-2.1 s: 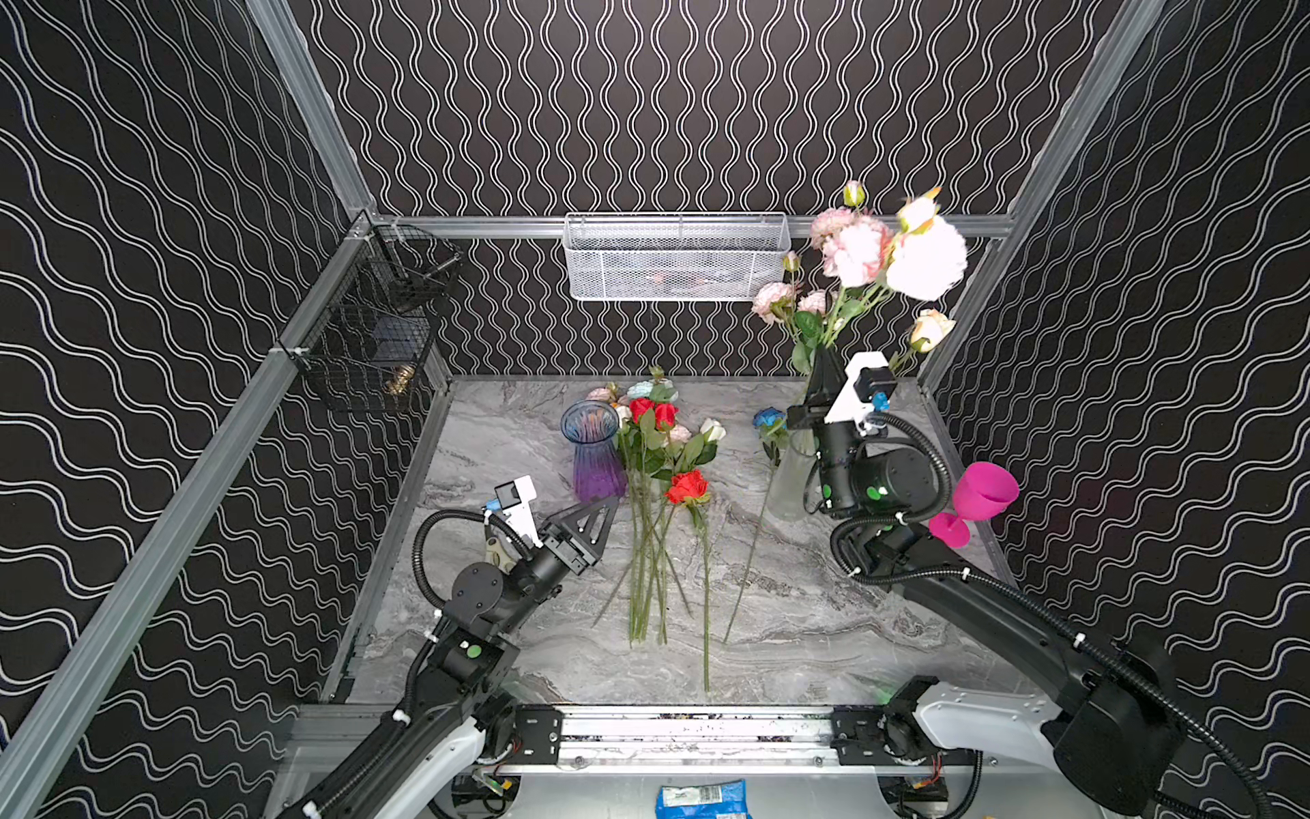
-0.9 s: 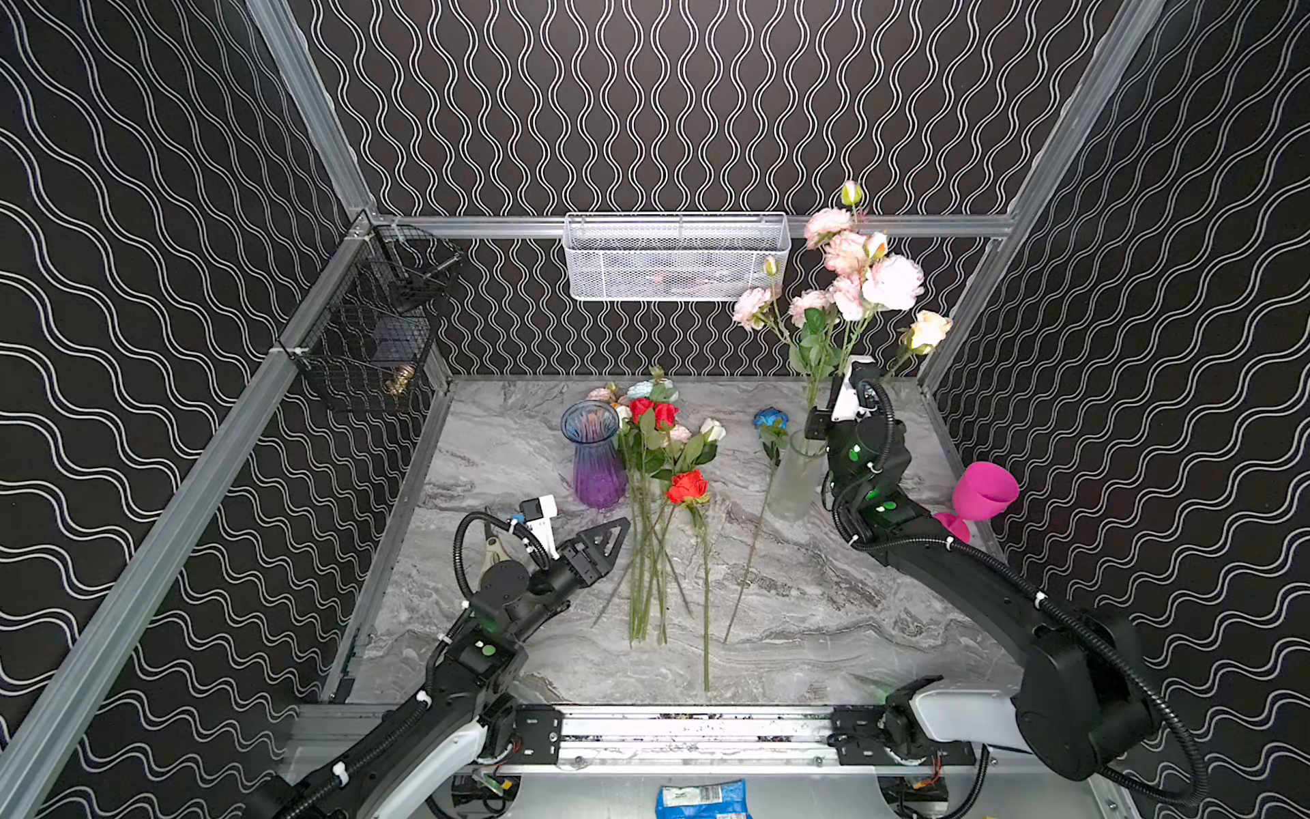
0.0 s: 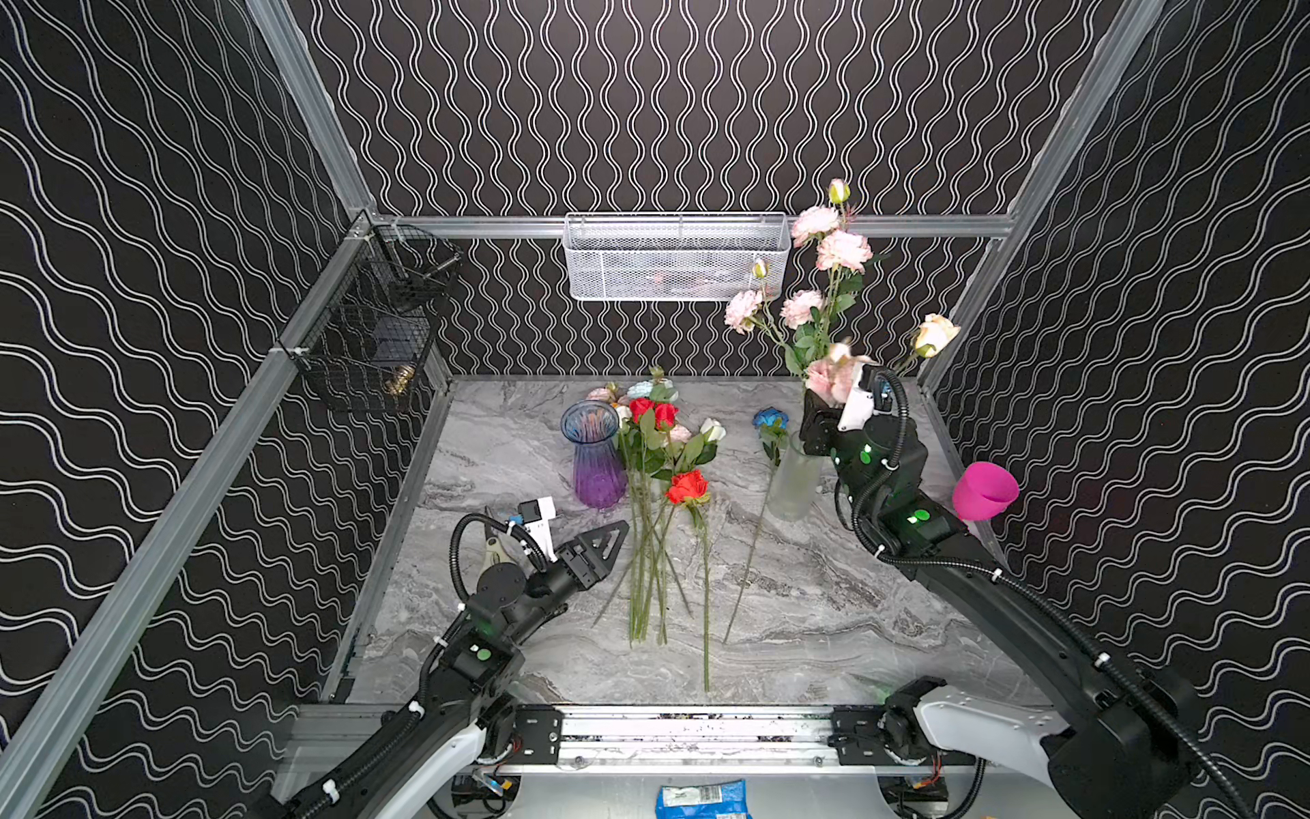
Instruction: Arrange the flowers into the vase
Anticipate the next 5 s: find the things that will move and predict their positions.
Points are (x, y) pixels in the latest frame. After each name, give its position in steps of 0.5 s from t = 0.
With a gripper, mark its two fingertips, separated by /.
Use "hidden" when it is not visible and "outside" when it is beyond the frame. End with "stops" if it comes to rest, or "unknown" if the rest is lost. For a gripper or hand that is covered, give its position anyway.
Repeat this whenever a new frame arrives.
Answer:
blue rose: (763, 506) (763, 506) (763, 506) (763, 506) (763, 506) (763, 506) (755, 506) (752, 486) (727, 443) (708, 412) (702, 391)
robot's left gripper: (610, 532)/(626, 524) (610, 535)/(627, 525) (606, 544)/(628, 534) (613, 554)/(635, 542) (614, 549)/(636, 537) (610, 551)/(631, 540) (608, 550)/(628, 540) (606, 550)/(626, 540) (569, 536)/(590, 523) (543, 558)/(569, 534) (535, 567)/(559, 539)
robot's right gripper: (811, 393)/(845, 395) (819, 407)/(854, 408) (810, 464)/(839, 466) (780, 523)/(804, 527) (758, 529)/(781, 534) (747, 530)/(761, 532) (755, 528)/(755, 528) (750, 507)/(751, 507) (731, 485)/(731, 485) (715, 470)/(715, 470) (706, 459)/(707, 459)

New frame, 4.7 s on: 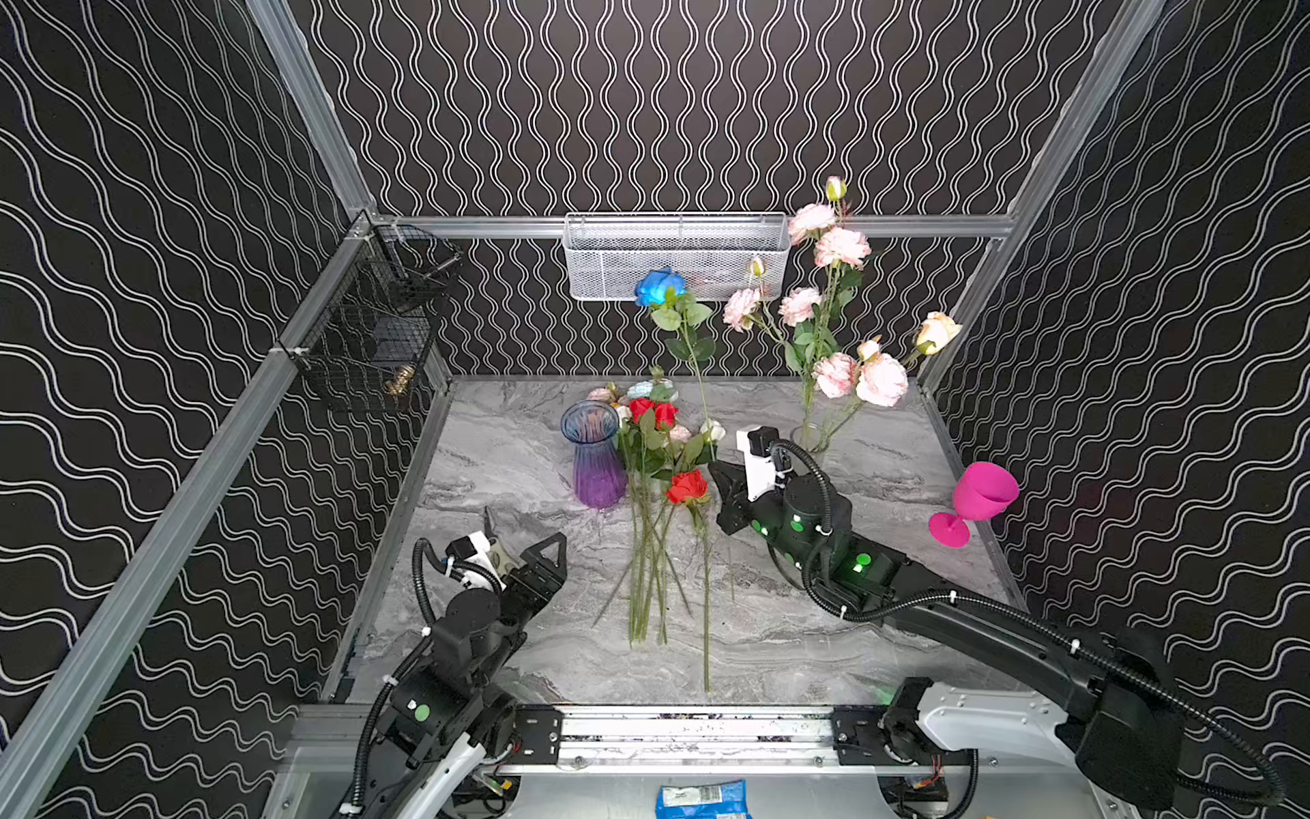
blue rose: (702, 401) (702, 385) (702, 369) (744, 290) (842, 226) (843, 243) (831, 277) (824, 311) (811, 334) (797, 355) (792, 362)
robot's left gripper: (539, 563)/(562, 536) (535, 564)/(562, 538) (569, 560)/(596, 542) (612, 546)/(634, 534) (644, 522)/(654, 517) (642, 507)/(646, 510) (629, 513)/(642, 516) (627, 518)/(640, 519) (620, 519)/(637, 519) (617, 520)/(637, 521) (605, 522)/(625, 521)
robot's right gripper: (712, 464)/(713, 464) (706, 458)/(706, 457) (715, 442)/(716, 442) (740, 389)/(740, 389) (834, 316)/(834, 316) (829, 327)/(830, 327) (820, 349)/(821, 349) (813, 381)/(814, 381) (810, 388)/(820, 387) (805, 389)/(819, 388) (799, 391)/(819, 388)

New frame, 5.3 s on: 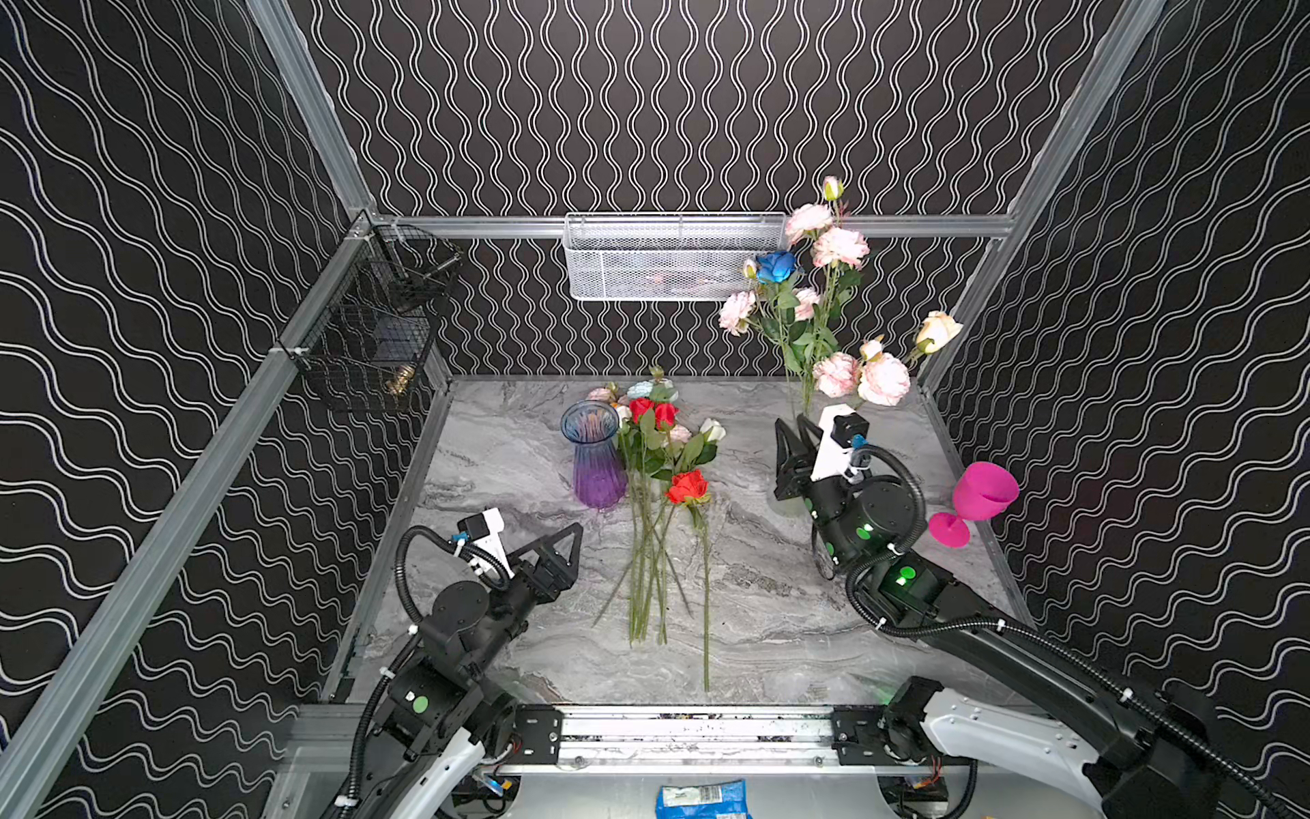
orange rose: (700, 561) (700, 561) (700, 561) (705, 561) (710, 547) (723, 512) (714, 457) (713, 431) (712, 418) (745, 383) (801, 317)
robot's left gripper: (551, 538)/(580, 526) (558, 568)/(589, 550) (561, 574)/(591, 556) (554, 573)/(586, 557) (543, 563)/(579, 548) (545, 575)/(578, 558) (542, 566)/(574, 549) (535, 565)/(568, 546) (558, 559)/(591, 542) (611, 537)/(629, 528) (636, 505)/(650, 500)
robot's right gripper: (778, 422)/(797, 419) (696, 513)/(716, 504) (694, 544)/(714, 537) (703, 542)/(707, 541) (713, 526)/(714, 525) (728, 493)/(729, 493) (719, 446)/(720, 446) (718, 425)/(719, 424) (716, 417)/(718, 417) (751, 387)/(753, 386) (807, 327)/(808, 327)

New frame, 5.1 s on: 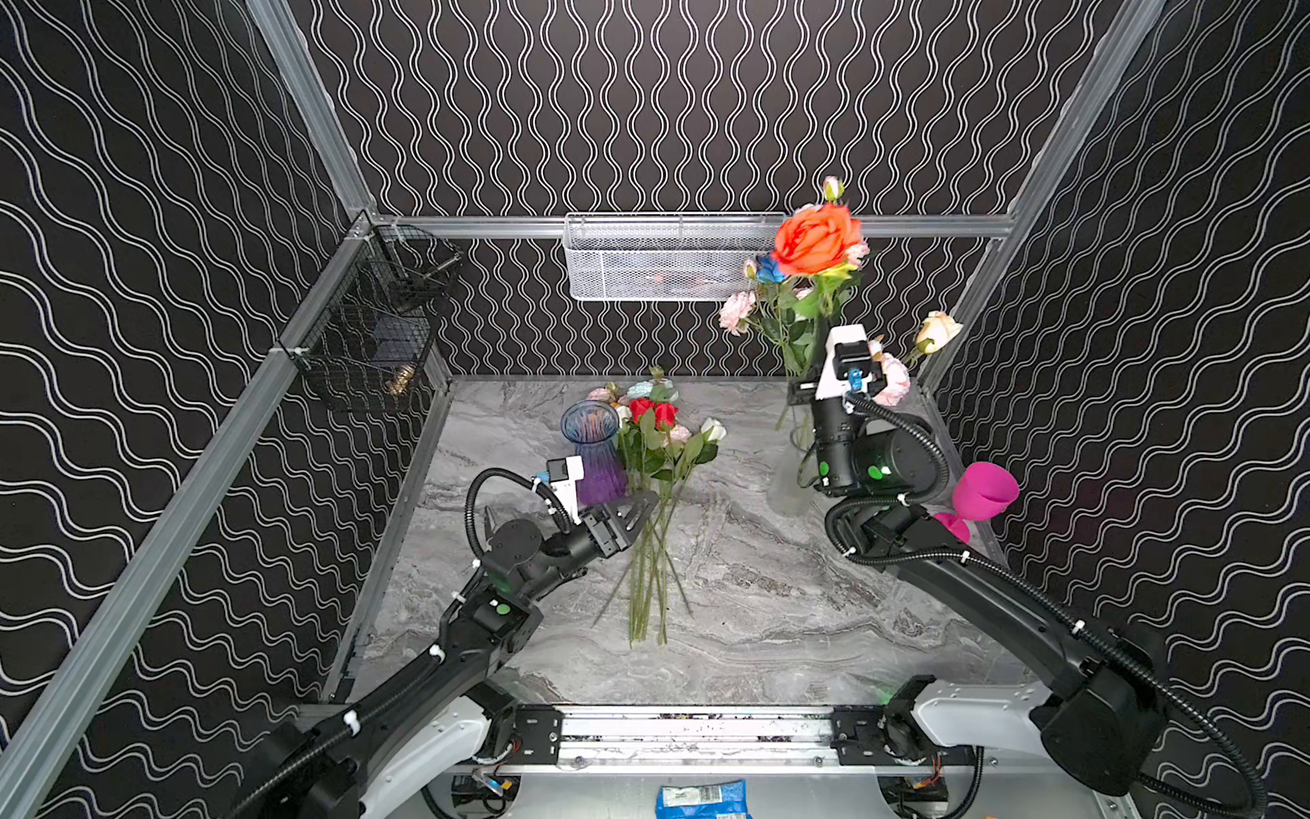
orange rose: (813, 303) (819, 312) (824, 320) (815, 351) (796, 398) (781, 419) (776, 408) stops
robot's left gripper: (642, 499)/(656, 495) (637, 502)/(650, 503) (629, 514)/(647, 512) (626, 519)/(644, 517) (624, 524)/(642, 522) (620, 527)/(639, 524) (587, 531)/(614, 529) (540, 589)/(572, 569) (541, 592)/(578, 569) (527, 590)/(565, 568) (521, 590)/(559, 568)
robot's right gripper: (824, 317)/(826, 317) (851, 302)/(853, 302) (853, 323)/(855, 323) (833, 353)/(846, 353) (835, 356)/(863, 357) (822, 363)/(851, 363) (811, 392)/(831, 389) (707, 494)/(717, 491) (654, 504)/(666, 503) (641, 497)/(649, 497) (642, 502)/(644, 502)

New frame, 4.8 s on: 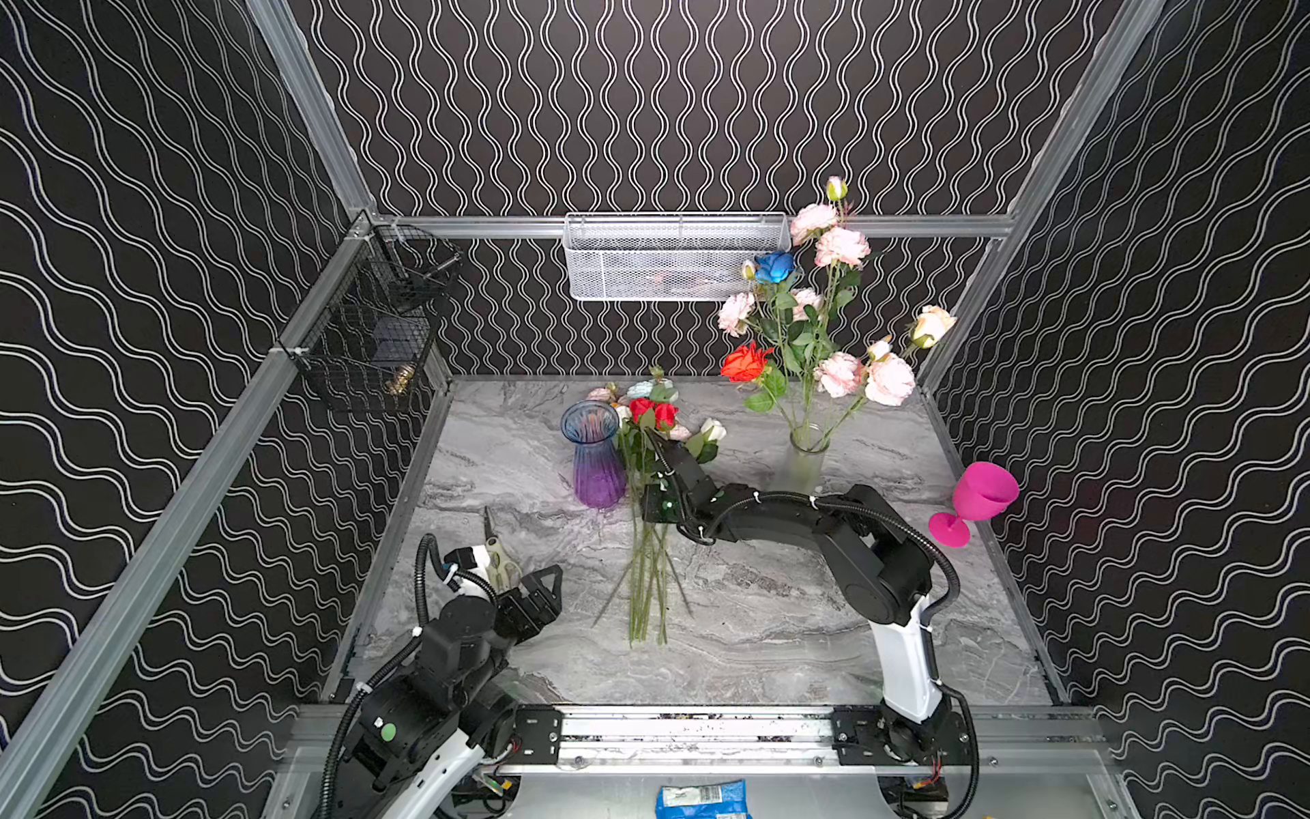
red rose: (645, 506) (648, 479) (652, 452) (657, 427) (674, 409) (718, 379) (759, 347) (800, 316) (830, 298) (815, 334) (799, 370)
robot's left gripper: (522, 591)/(559, 569) (524, 583)/(563, 564) (536, 584)/(575, 566) (560, 581)/(594, 562) (559, 562)/(593, 547) (572, 532)/(598, 524) (621, 519)/(636, 515) (610, 520)/(629, 521) (603, 533)/(624, 536) (600, 539)/(623, 541) (597, 546)/(622, 546)
robot's right gripper: (643, 500)/(648, 500) (645, 498)/(645, 498) (649, 472)/(650, 472) (658, 445)/(659, 445) (674, 434)/(675, 434) (723, 415)/(723, 414) (835, 323)/(836, 322) (864, 298)/(865, 298) (827, 352)/(828, 352) (832, 354)/(854, 355) (857, 407)/(873, 412)

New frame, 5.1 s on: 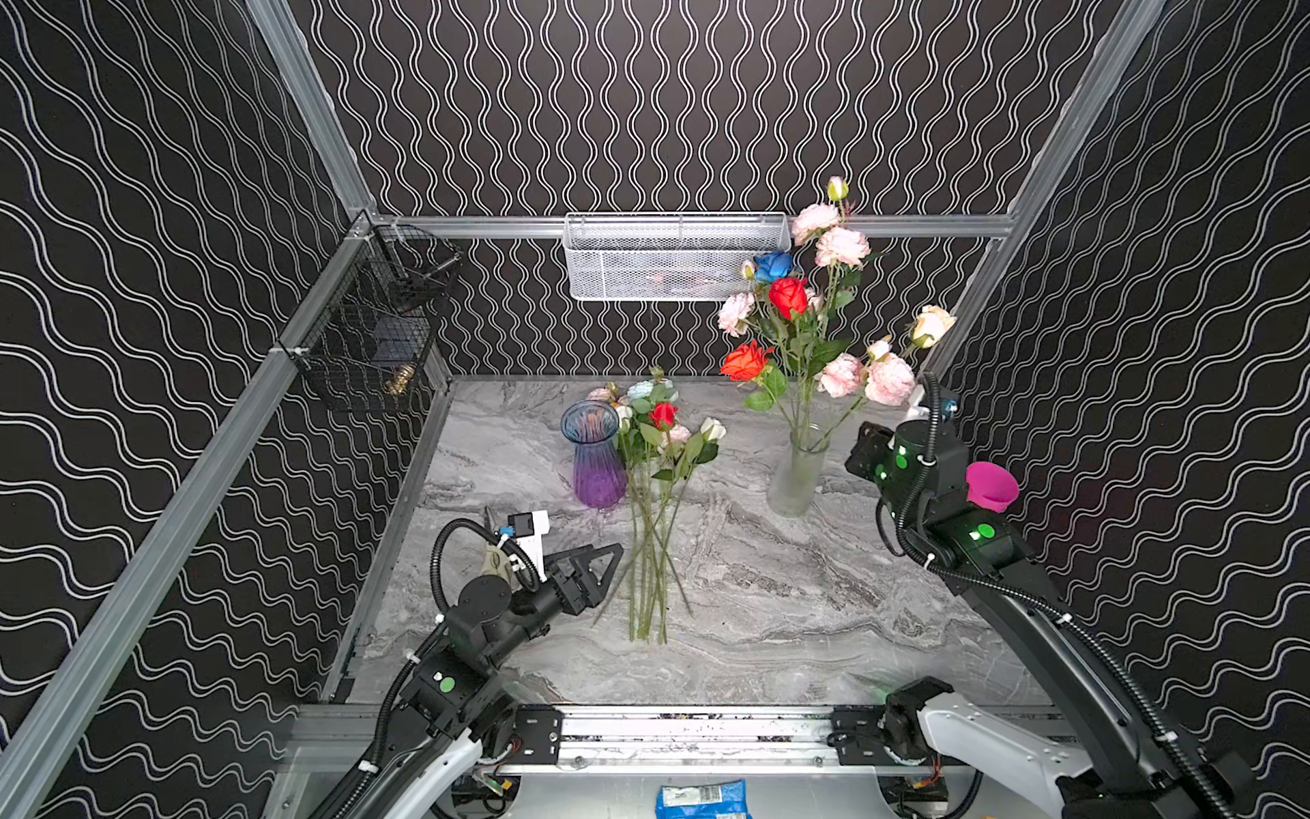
short pale pink peony sprig: (849, 399) (849, 399) (847, 396) (845, 390) (843, 384) (840, 378) (846, 367) (852, 356) (867, 341) (888, 337) (897, 335)
blue rose: (792, 362) (792, 362) (790, 363) (781, 367) (775, 372) (774, 378) (793, 366) (800, 356) (818, 343) (836, 338) (847, 332)
orange rose: (774, 409) (774, 409) (774, 411) (774, 416) (776, 421) (779, 427) (795, 418) (800, 414) (815, 396) (834, 385) (843, 379)
red rose: (796, 377) (796, 377) (795, 378) (792, 381) (793, 383) (796, 386) (819, 377) (823, 370) (839, 355) (854, 346) (864, 340)
clear glass vase: (798, 473) (798, 473) (799, 472) (801, 468) (803, 464) (804, 463) (806, 458) (813, 450) (834, 431) (855, 425) (861, 422)
tall pink flower spray: (809, 321) (809, 321) (806, 322) (792, 326) (780, 331) (773, 337) (798, 321) (809, 311) (824, 298) (837, 291) (853, 285)
cream rose: (878, 385) (877, 385) (871, 380) (856, 369) (845, 362) (835, 357) (843, 355) (849, 346) (864, 330) (885, 325) (897, 322)
robot's right gripper: (864, 425)/(881, 431) (845, 445)/(864, 458) (825, 440)/(842, 452) (823, 438)/(833, 445) (830, 433)/(840, 439) (827, 433)/(836, 438) (835, 428)/(839, 430) (844, 423)/(847, 424) (873, 406)/(877, 408) (891, 395)/(894, 396) (894, 394)/(897, 395)

